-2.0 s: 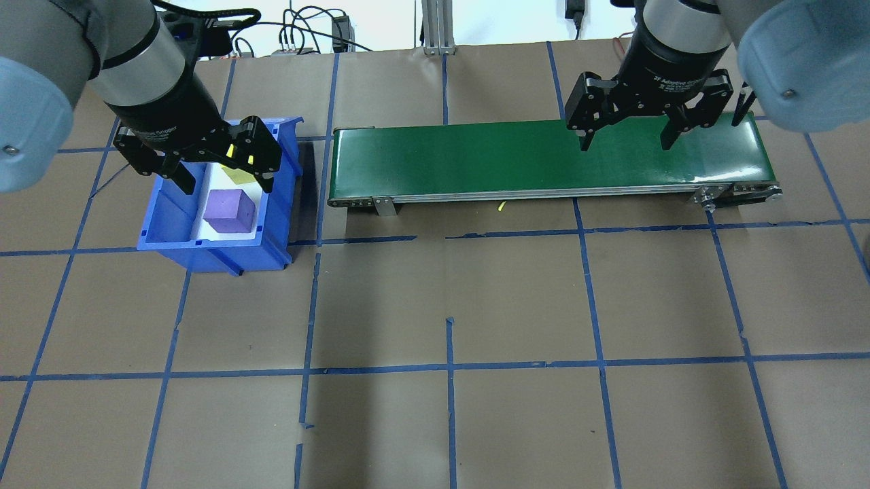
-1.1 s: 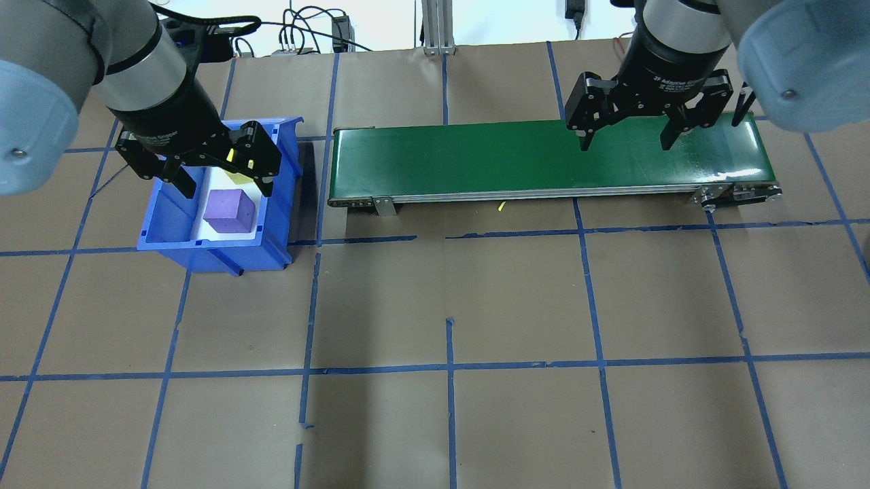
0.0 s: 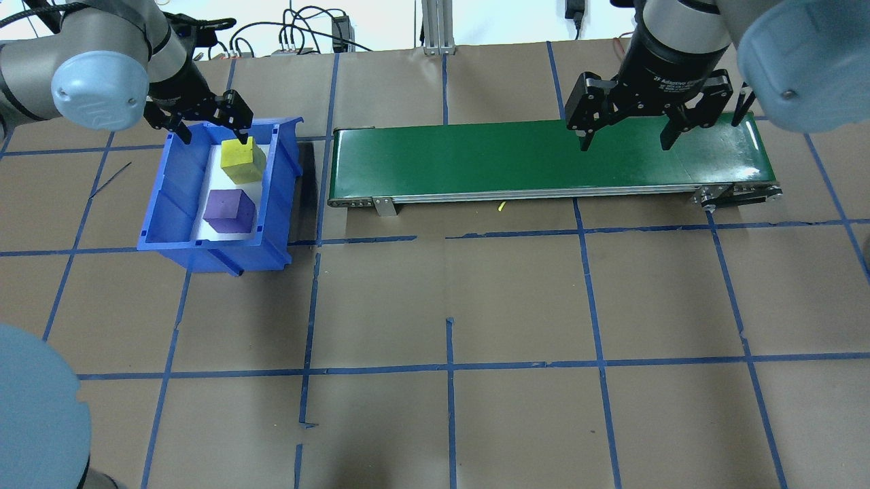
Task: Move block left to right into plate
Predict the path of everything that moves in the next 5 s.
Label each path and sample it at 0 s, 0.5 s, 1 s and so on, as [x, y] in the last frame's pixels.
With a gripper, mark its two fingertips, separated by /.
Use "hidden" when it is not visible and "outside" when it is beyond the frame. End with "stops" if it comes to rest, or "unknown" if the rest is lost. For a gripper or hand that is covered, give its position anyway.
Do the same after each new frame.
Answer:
purple block: [230, 211] [230, 211] [230, 211] [230, 211] [220, 205] [228, 159] [281, 125] [338, 117] [370, 144] [385, 149] [401, 148]
robot's left gripper: [191, 140]/[244, 140] [193, 171]/[241, 172] [204, 195]/[249, 195] [225, 208]/[235, 208] [217, 203]/[225, 203] [217, 154]/[227, 152] [272, 122]/[281, 120] [334, 108]/[344, 106] [346, 139]/[393, 135] [346, 137]/[395, 131] [284, 116]/[336, 112]

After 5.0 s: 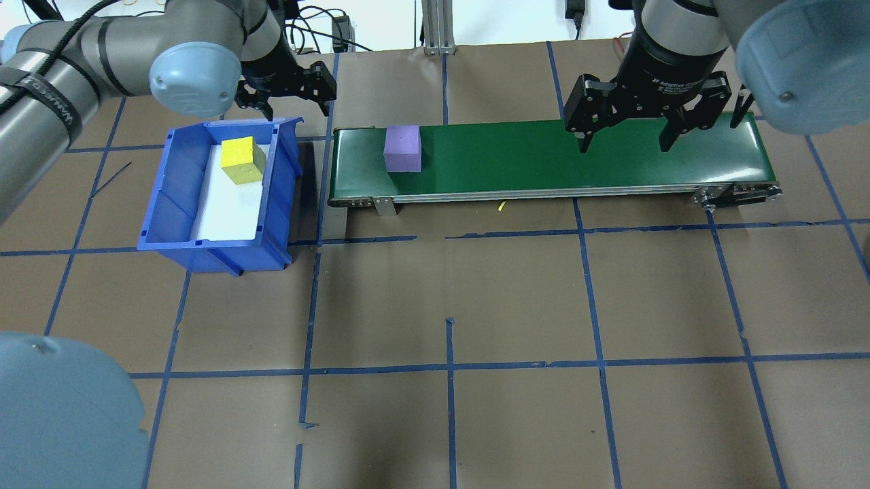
purple block: [402, 148] [421, 148] [437, 147] [455, 147] [473, 146] [490, 145] [508, 144] [524, 144] [541, 143] [559, 143] [577, 141]
yellow block: [243, 160] [243, 160] [243, 160] [242, 160] [234, 154] [226, 136] [268, 122] [336, 136] [359, 151] [371, 156] [389, 155]
robot's left gripper: [278, 116]/[331, 111] [213, 116]/[263, 112] [205, 147]/[251, 137] [231, 167]/[249, 162] [234, 163]/[239, 162] [220, 142]/[226, 141] [262, 122]/[269, 121] [337, 136]/[344, 136] [341, 153]/[382, 150] [335, 155]/[384, 153] [291, 135]/[348, 132]
robot's right gripper: [585, 145]/[660, 145] [606, 129]/[682, 130] [643, 119]/[721, 125] [638, 146]/[713, 152] [643, 159]/[715, 167] [660, 149]/[725, 166] [667, 124]/[726, 141] [656, 142]/[710, 157] [661, 112]/[715, 123] [644, 109]/[693, 118] [627, 117]/[673, 128]

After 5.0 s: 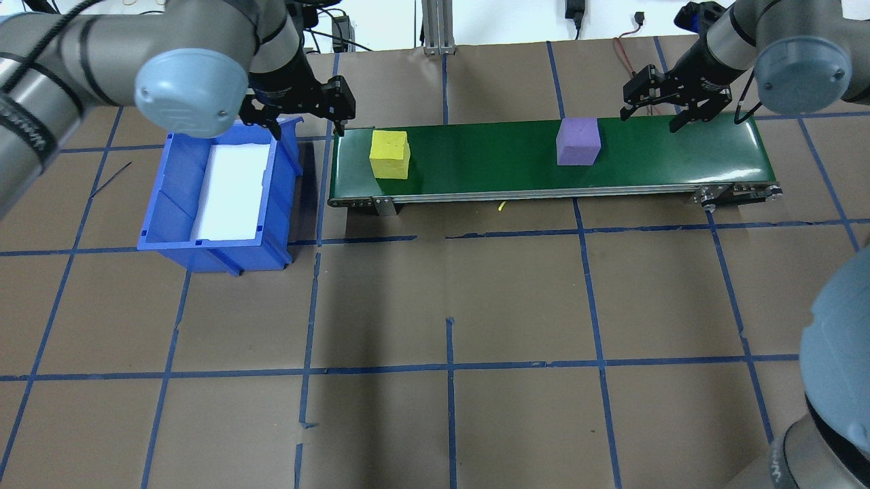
purple block: [578, 141] [594, 141] [611, 140] [626, 141] [639, 141] [739, 146] hidden hidden hidden hidden hidden
yellow block: [390, 155] [406, 153] [423, 153] [441, 152] [458, 151] [477, 151] [495, 150] [513, 149] [529, 148] [549, 148] [567, 147]
robot's left gripper: [286, 135]/[344, 132] [196, 156]/[266, 151] [173, 167]/[246, 163] [171, 164]/[246, 159] [165, 158]/[240, 153] [163, 154]/[239, 148] stops
robot's right gripper: [625, 117]/[672, 128] [613, 120]/[658, 134] [604, 117]/[645, 131] [604, 136]/[638, 145] [625, 147]/[640, 150] [715, 141]/[730, 141] [868, 181]/outside outside outside outside outside

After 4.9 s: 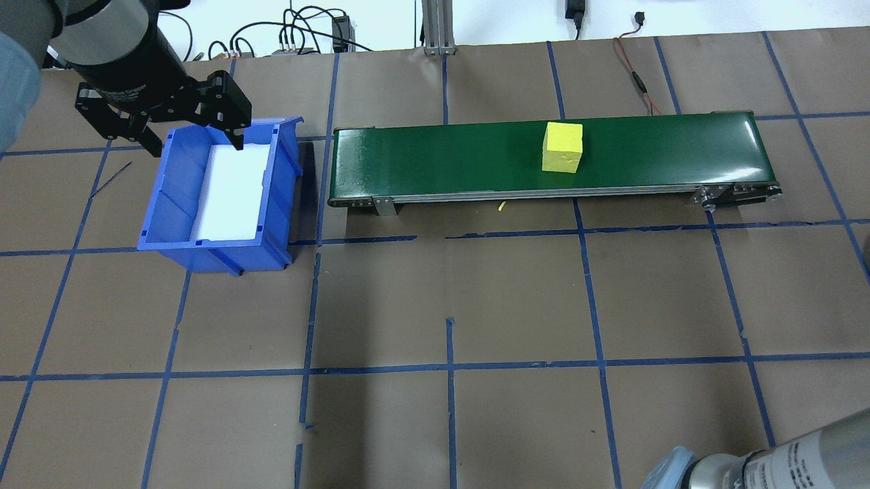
yellow block: [563, 147] [582, 147] [601, 146] [622, 144] [634, 145] [638, 145] [676, 144] [753, 158] hidden hidden hidden
robot's right gripper: outside [759, 103]/[816, 103] [658, 98]/[701, 116] [629, 121]/[666, 141] [618, 130]/[651, 149] [619, 144]/[637, 153] [645, 138]/[663, 144] [745, 174]/[764, 173] outside outside outside

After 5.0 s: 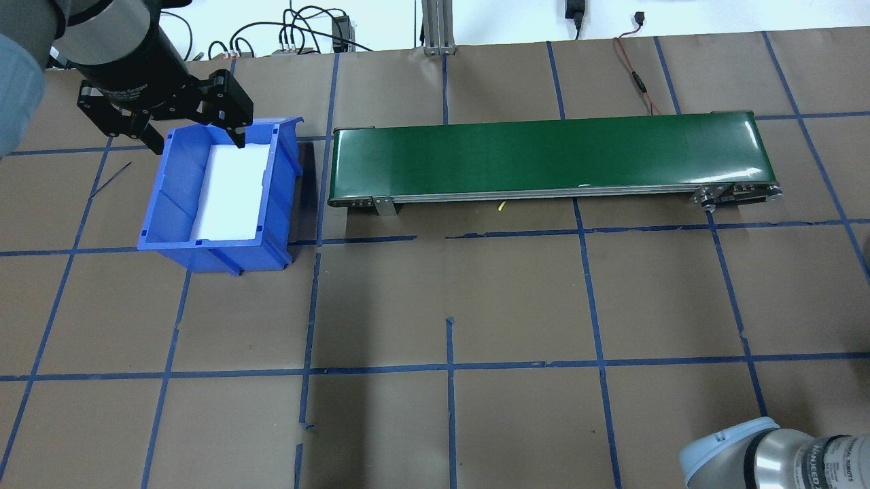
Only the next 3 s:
robot's right gripper: outside outside outside outside [781, 115]/[868, 104] [609, 118]/[690, 128] [591, 95]/[669, 108]

